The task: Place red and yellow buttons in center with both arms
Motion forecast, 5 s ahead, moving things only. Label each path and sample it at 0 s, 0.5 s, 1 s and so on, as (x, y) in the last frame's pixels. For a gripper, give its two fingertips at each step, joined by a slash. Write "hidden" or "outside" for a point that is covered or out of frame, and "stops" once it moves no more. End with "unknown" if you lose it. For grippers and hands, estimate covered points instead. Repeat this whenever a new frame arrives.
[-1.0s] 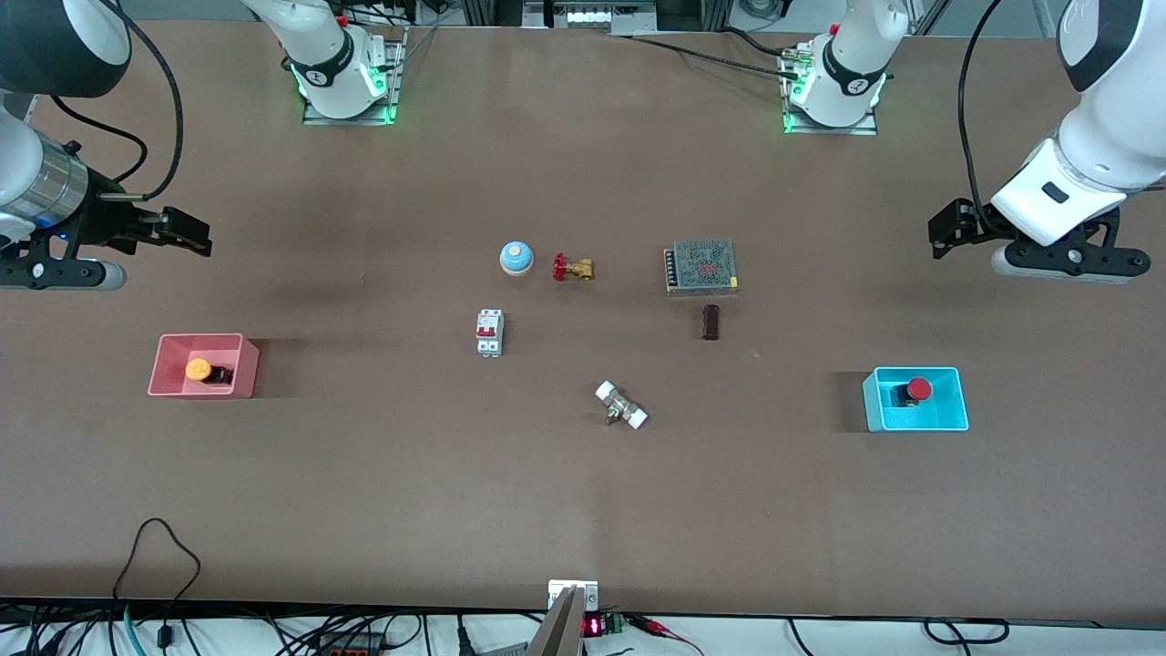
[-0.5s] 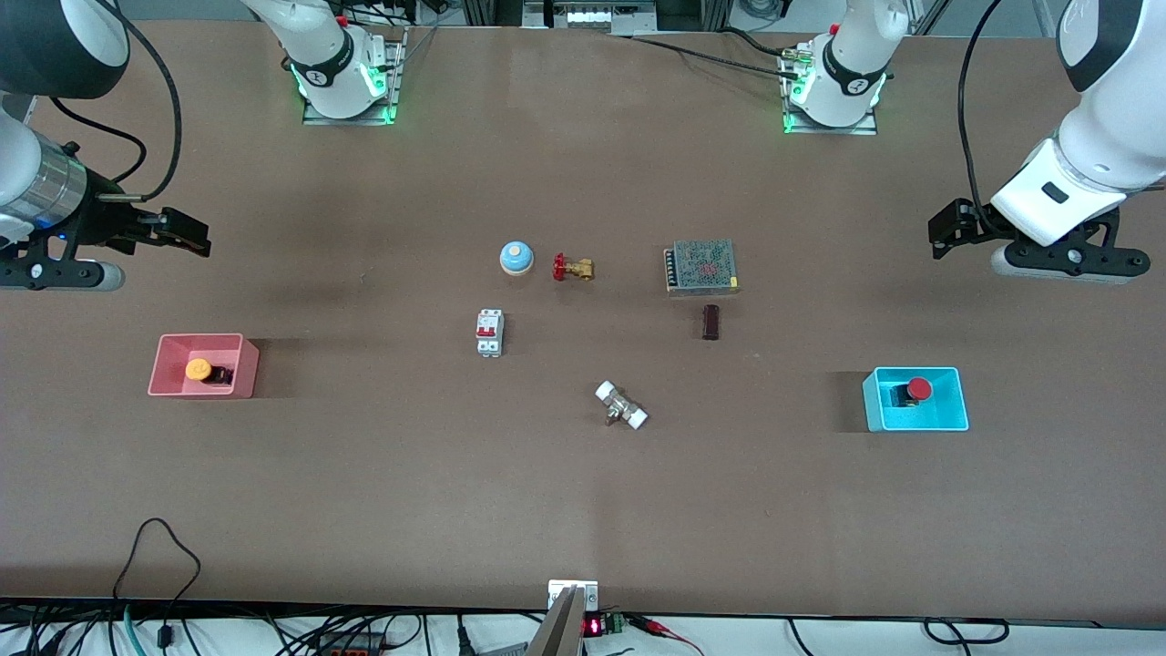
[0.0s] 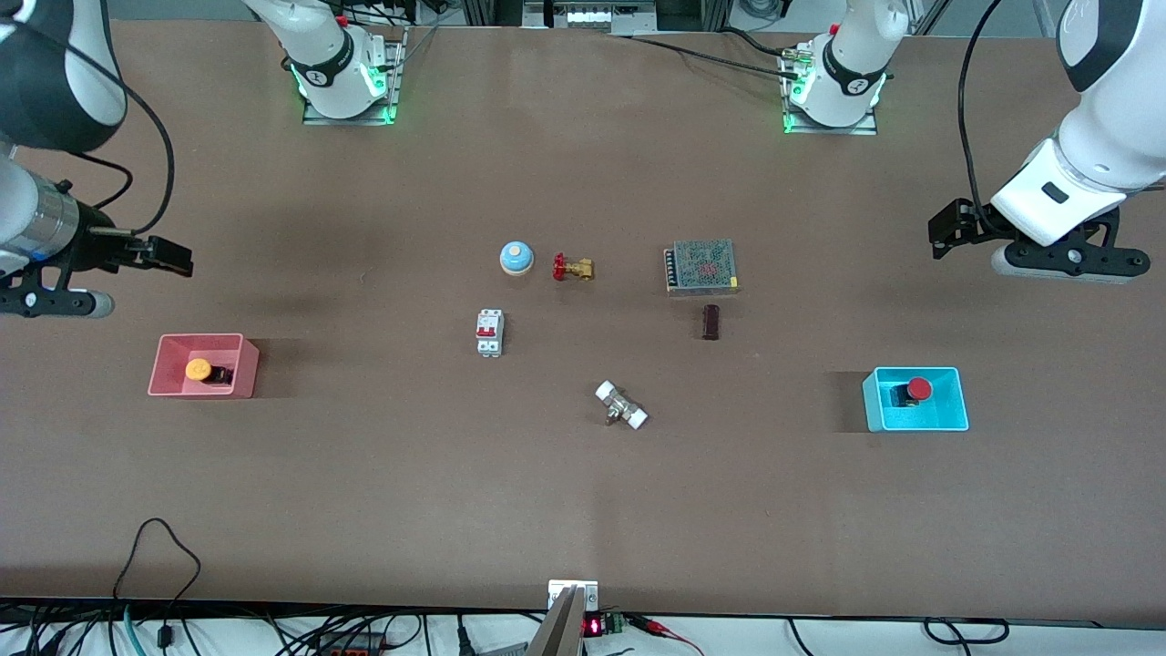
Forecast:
yellow push button: (208, 372) (208, 372) (208, 372) (208, 372) (208, 372) (208, 372) (207, 371) (201, 364) (183, 332) (311, 326) (367, 346)
red push button: (911, 392) (911, 392) (911, 392) (911, 392) (916, 392) (927, 393) (894, 388) (783, 372) hidden hidden hidden
robot's left gripper: (937, 253)/(1010, 259) (923, 274)/(992, 279) (939, 364)/(999, 363) (897, 400)/(949, 399) (895, 401)/(931, 400) (902, 404)/(922, 403) (909, 396)/(931, 397) (753, 379)/(774, 379) (718, 402)/(737, 401) (713, 405)/(747, 404) (697, 401)/(746, 400)
robot's right gripper: (120, 266)/(186, 270) (109, 314)/(172, 316) (136, 357)/(192, 356) (155, 368)/(209, 365) (174, 375)/(225, 373) (177, 375)/(227, 372) (187, 375)/(224, 373) (196, 375)/(218, 374) (175, 337)/(199, 335) (307, 329)/(330, 328) (357, 349)/(377, 348)

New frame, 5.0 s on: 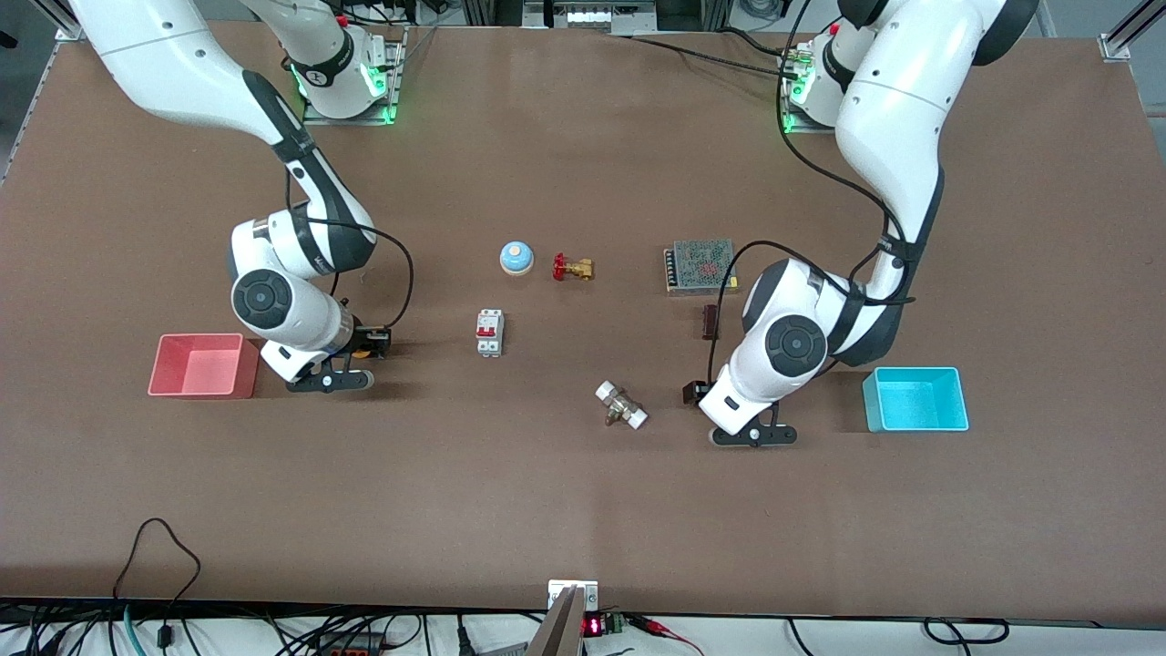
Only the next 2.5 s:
robot's left gripper: (696, 401)/(746, 400) (746, 405)/(804, 405) (912, 342)/(979, 350) (908, 297)/(978, 304) (927, 293)/(999, 297) (933, 279)/(1008, 284)
robot's right gripper: (357, 349)/(377, 348) (348, 351)/(384, 349) (321, 361)/(371, 360) (182, 307)/(242, 315) (121, 251)/(189, 263) (128, 251)/(194, 262)

